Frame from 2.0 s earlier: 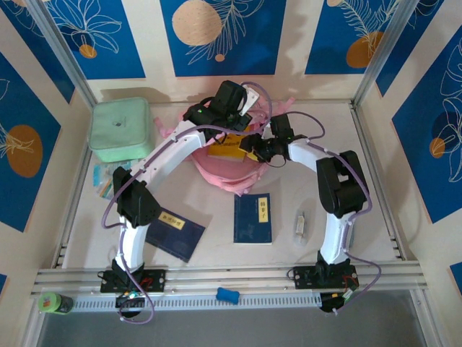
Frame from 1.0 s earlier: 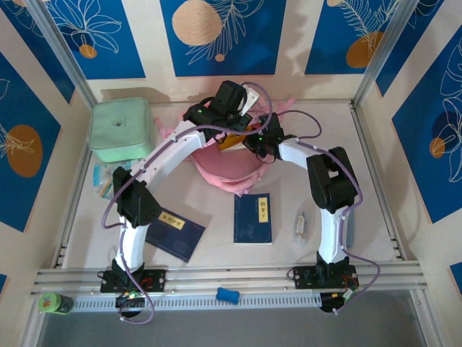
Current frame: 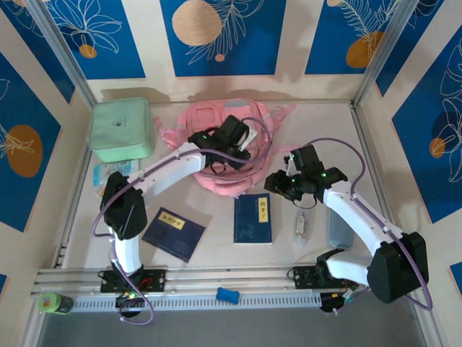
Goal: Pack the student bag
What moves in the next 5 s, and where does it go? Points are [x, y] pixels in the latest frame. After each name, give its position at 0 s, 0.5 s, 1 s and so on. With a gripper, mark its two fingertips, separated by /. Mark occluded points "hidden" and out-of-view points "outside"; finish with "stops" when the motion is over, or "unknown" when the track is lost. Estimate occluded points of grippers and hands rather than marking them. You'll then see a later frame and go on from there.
blue book with yellow label: [253, 218] [252, 219] [252, 219] [251, 220] [251, 219] [255, 217] [250, 196] [247, 184] [250, 176] [254, 171] [255, 173]
robot's left gripper: [238, 153]/[245, 157] [227, 207]/[239, 209] [232, 213]/[243, 213] [233, 215]/[242, 215] [233, 215]/[242, 215] [232, 212]/[244, 212] [222, 194]/[238, 191] [234, 186]/[242, 184] [241, 183]/[242, 183] [247, 178]/[248, 178] [239, 178]/[246, 177]
robot's right gripper: [267, 187]/[275, 191] [267, 219]/[280, 224] [261, 221]/[274, 226] [257, 220]/[271, 224] [262, 220]/[268, 221] [268, 218]/[268, 218] [267, 199]/[267, 199] [266, 188]/[266, 188] [264, 182]/[273, 190] [257, 182]/[261, 188] [262, 186]/[263, 186]

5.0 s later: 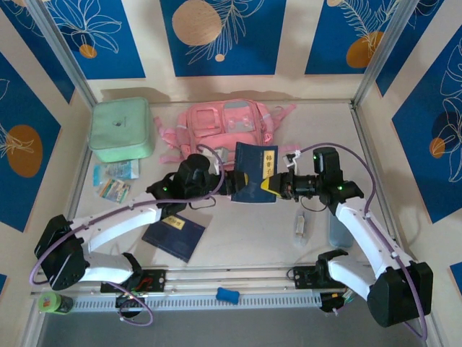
pink backpack: [225, 145] [225, 145] [225, 146] [225, 146] [226, 151] [226, 160] [226, 162] stops
blue book with yellow label: [255, 173] [281, 173] [282, 175] [283, 175] [284, 177] [252, 182] [237, 162] [236, 162] [235, 157] [235, 152] hidden
robot's left gripper: [239, 177]/[246, 177] [227, 165]/[237, 174] [229, 154]/[238, 165] [235, 158]/[236, 160] [235, 145]/[235, 146] [232, 142]/[232, 142] [232, 139]/[233, 140] [232, 140]/[232, 140] [232, 140]/[232, 140] [232, 139]/[232, 139] [230, 151]/[234, 155]
robot's right gripper: [263, 185]/[263, 186] [285, 184]/[286, 185] [287, 186]/[288, 187] [287, 184]/[288, 186] [289, 187]/[290, 189] [259, 191]/[260, 192] [241, 171]/[244, 173] [251, 186]/[252, 187] [247, 178]/[247, 178] [247, 166]/[248, 166] [264, 170]/[265, 170]

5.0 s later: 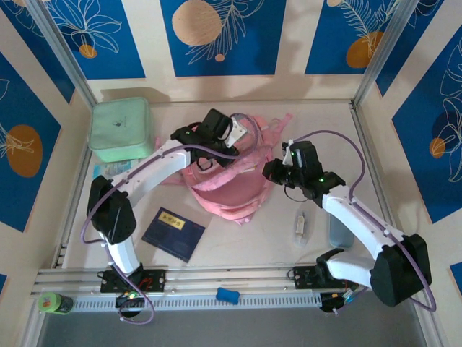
navy book with yellow label: [173, 234] [173, 234] [173, 234] [173, 234] [174, 234] [180, 230] [184, 226] stops
robot's left gripper: [230, 151]/[234, 154] [197, 172]/[214, 174] [149, 233]/[171, 224] [145, 247]/[165, 233] [152, 244]/[170, 234] [158, 236]/[174, 229] [167, 221]/[181, 214] [165, 233]/[177, 225] stops
robot's right gripper: [264, 170]/[265, 170] [251, 200]/[256, 200] [222, 220]/[232, 219] [197, 222]/[209, 219] [197, 223]/[211, 220] [194, 233]/[207, 230] [203, 223]/[217, 221] [197, 227]/[212, 224] [194, 228]/[208, 224] [194, 224]/[203, 222] [196, 222]/[197, 222]

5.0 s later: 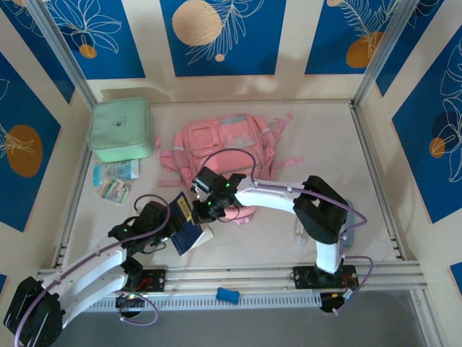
navy book with yellow label: [183, 224] [184, 219] [194, 194] [216, 176] [227, 167] [229, 161] [236, 159] [235, 161] [257, 163] [273, 166] [279, 167]
robot's left gripper: [166, 232]/[177, 224] [159, 222]/[175, 212] [155, 199]/[174, 189] [188, 186]/[200, 176] [213, 177]/[219, 171] [223, 170]/[224, 169] [230, 169]/[231, 168] [229, 172]/[230, 171] [218, 170]/[231, 173] [225, 172]/[238, 185] [231, 173]/[240, 189]
robot's right gripper: [196, 222]/[197, 222] [194, 217]/[195, 217] [211, 194]/[211, 194] [238, 175]/[238, 175] [243, 173]/[243, 173] [244, 171]/[249, 175] [241, 169]/[247, 178] [248, 175]/[249, 176] [268, 174]/[269, 175] [284, 179]/[285, 179] [288, 178]/[288, 179]

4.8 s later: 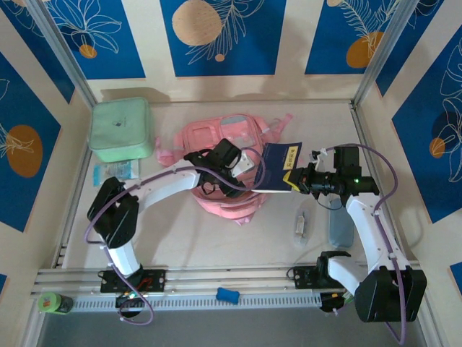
pink backpack: [226, 164] [226, 164] [227, 168] [228, 171] [229, 173] stops
navy book with yellow label: [277, 168] [282, 167] [268, 172] [255, 177] [246, 176] [242, 169] [238, 163] hidden hidden hidden hidden
robot's left gripper: [230, 174]/[240, 189] [234, 174]/[242, 186] [236, 173]/[237, 173] [231, 141]/[231, 141] [232, 144]/[232, 145] [232, 146]/[233, 147] [233, 150]/[233, 150] [240, 160]/[240, 160] [223, 182]/[241, 187] [177, 199]/[196, 192] [180, 201]/[195, 190]
robot's right gripper: [286, 179]/[286, 179] [290, 178]/[290, 178] [291, 177]/[291, 178] [281, 190]/[282, 191] [250, 175]/[251, 177] [252, 187]/[256, 189] [250, 178]/[250, 178] [267, 181]/[268, 182] [269, 207]/[272, 208] [250, 221]/[254, 221] [248, 219]/[252, 219]

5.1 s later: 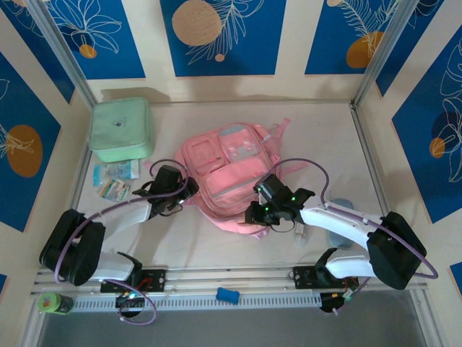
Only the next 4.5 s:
pink backpack: [230, 175] [232, 173] [234, 171] [237, 169] [239, 168] [240, 168] [245, 166] [249, 165] stops
robot's left gripper: [179, 197]/[193, 187] [194, 188]/[195, 188] [207, 199]/[207, 198] [211, 199]/[211, 199] [201, 207]/[210, 199] [203, 201]/[208, 195] [217, 196]/[217, 196] [222, 195]/[222, 195] stops
robot's right gripper: [248, 219]/[252, 219] [253, 211]/[257, 212] [269, 191]/[277, 194] [245, 217]/[256, 215] [245, 212]/[255, 212] [248, 212]/[258, 211] [254, 201]/[266, 201] [241, 217]/[251, 216] [240, 207]/[249, 208] [244, 215]/[253, 215]

